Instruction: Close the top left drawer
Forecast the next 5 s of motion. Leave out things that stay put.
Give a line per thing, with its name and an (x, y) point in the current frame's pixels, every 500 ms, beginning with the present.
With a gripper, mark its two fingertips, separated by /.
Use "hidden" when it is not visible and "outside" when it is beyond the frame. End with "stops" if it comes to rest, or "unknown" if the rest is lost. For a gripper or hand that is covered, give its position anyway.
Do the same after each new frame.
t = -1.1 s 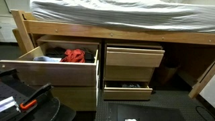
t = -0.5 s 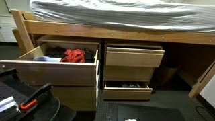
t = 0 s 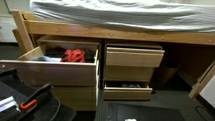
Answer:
wooden drawer with red clothing: (55, 67) (55, 67) (55, 67) (55, 67) (55, 67) (55, 67) (55, 67) (56, 66) (57, 65) (57, 64) (61, 61)
black robot gripper: outside outside (37, 18)/(43, 20) (31, 39)/(39, 40) (34, 47)/(43, 47) (53, 76)/(62, 69) (55, 79)/(64, 72) (63, 77)/(70, 70) (70, 76)/(75, 68) (74, 75)/(78, 66) (78, 72)/(79, 65)

